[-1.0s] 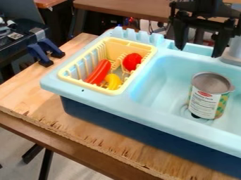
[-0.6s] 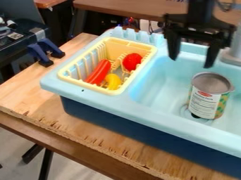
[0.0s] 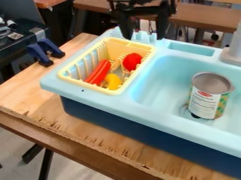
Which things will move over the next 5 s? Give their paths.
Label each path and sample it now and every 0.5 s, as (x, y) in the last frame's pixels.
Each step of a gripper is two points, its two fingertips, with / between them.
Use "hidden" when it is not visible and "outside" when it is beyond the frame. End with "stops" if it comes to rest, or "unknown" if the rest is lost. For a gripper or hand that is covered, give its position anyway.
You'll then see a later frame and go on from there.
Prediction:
yellow toy banana: (113, 82) (113, 82) (113, 82) (113, 82) (113, 82) (113, 82) (111, 82) (111, 81) (126, 70) (153, 61) (166, 81)
red toy sausage: (98, 74) (98, 74) (98, 74) (98, 74) (98, 74) (99, 74) (95, 73) (93, 71) (92, 67) (98, 72) (99, 73)
black robot gripper: (128, 39)/(160, 39) (106, 50)/(136, 49) (99, 59)/(129, 56) (93, 67)/(123, 64) (93, 75)/(121, 70) (92, 82)/(119, 77) (97, 90)/(123, 86) (100, 89)/(122, 86) (116, 77)/(138, 75) (144, 66)/(167, 67) (158, 85)/(182, 88)

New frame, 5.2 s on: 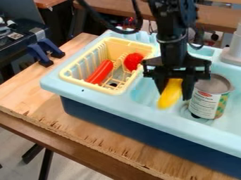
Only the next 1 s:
yellow toy banana: (171, 91) (167, 98) (175, 109)
black robot gripper: (162, 96)/(186, 100) (159, 104)/(180, 108) (162, 115)/(195, 123)

